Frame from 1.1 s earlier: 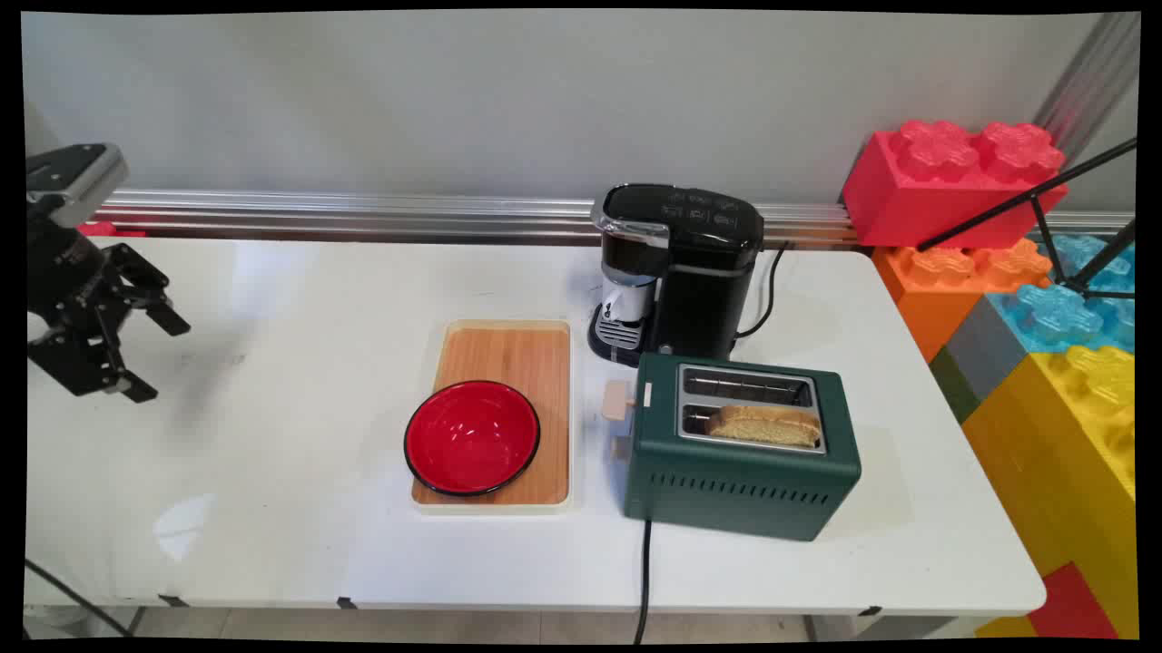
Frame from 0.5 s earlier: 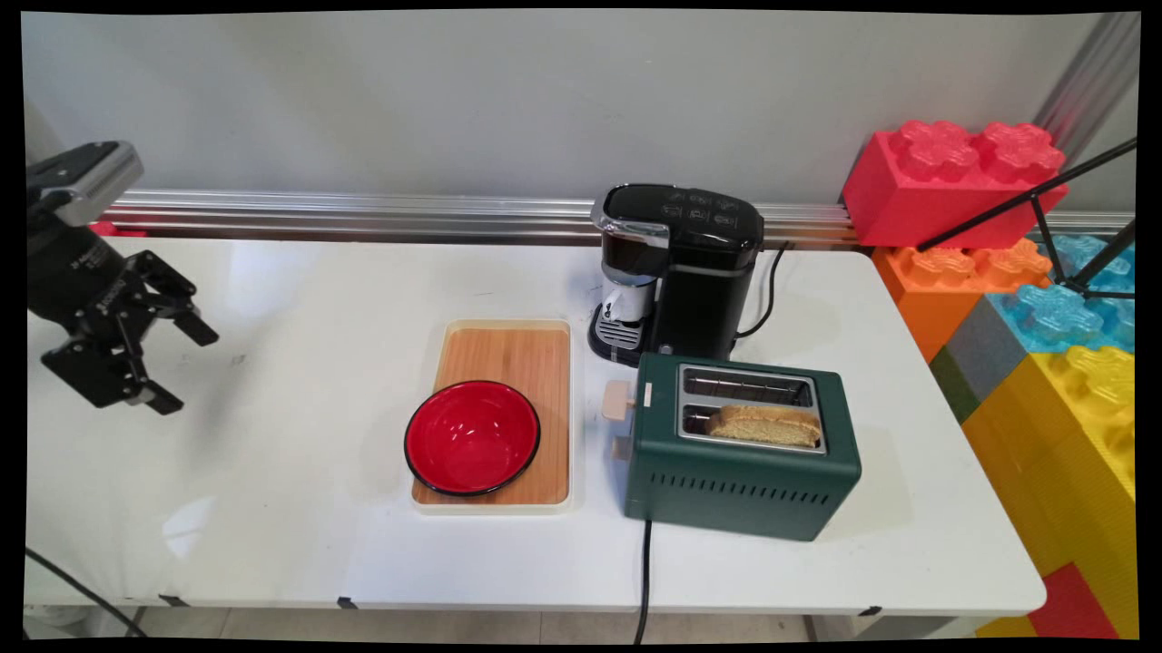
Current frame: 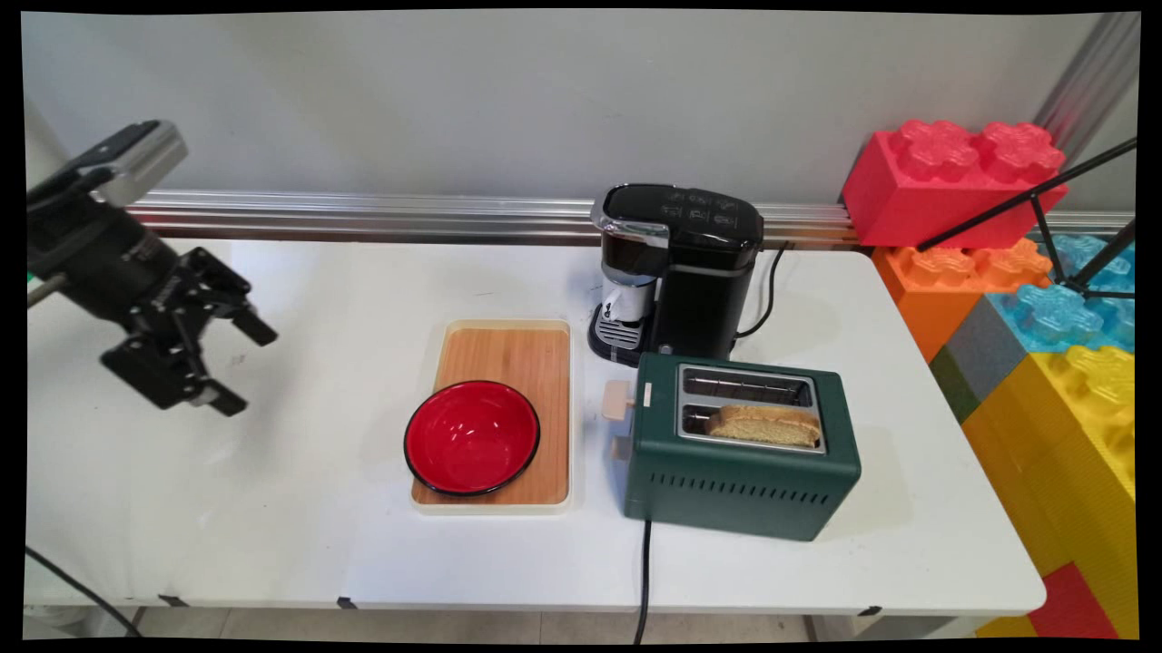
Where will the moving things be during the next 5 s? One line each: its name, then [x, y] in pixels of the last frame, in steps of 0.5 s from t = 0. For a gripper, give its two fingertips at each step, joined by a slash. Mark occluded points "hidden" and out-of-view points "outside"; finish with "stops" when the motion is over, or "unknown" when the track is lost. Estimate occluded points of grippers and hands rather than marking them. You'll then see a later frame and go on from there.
black robot gripper: [272, 339]/[241, 404] [359, 320]/[334, 383] [416, 303]/[398, 358] [449, 301]/[438, 338] [467, 318]/[461, 327] [509, 334]/[503, 343] [548, 351]/[543, 360] [581, 368]/[576, 377] [596, 377]/[591, 386] [603, 383]/[598, 392] [610, 388]/[605, 398]

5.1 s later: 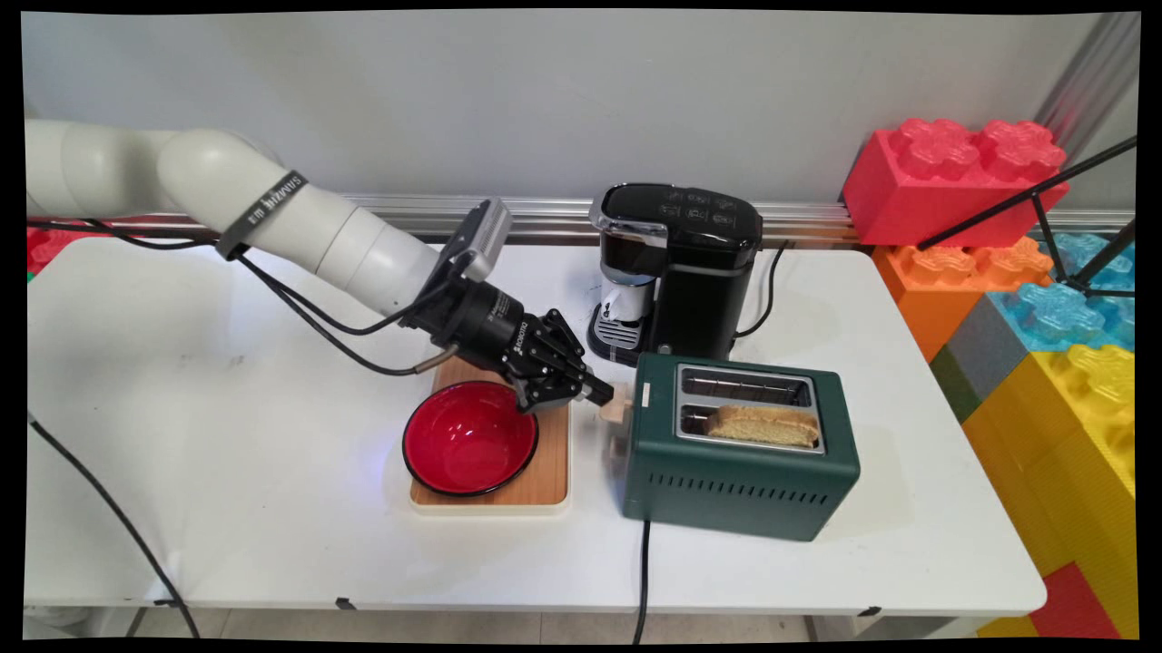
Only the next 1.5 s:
beige toaster lever: [616, 403] [614, 411] [613, 420] [612, 426]
black robot gripper: [612, 390]/[606, 399] [611, 400]/[605, 409] [609, 409]/[604, 419] [608, 417]/[603, 426]

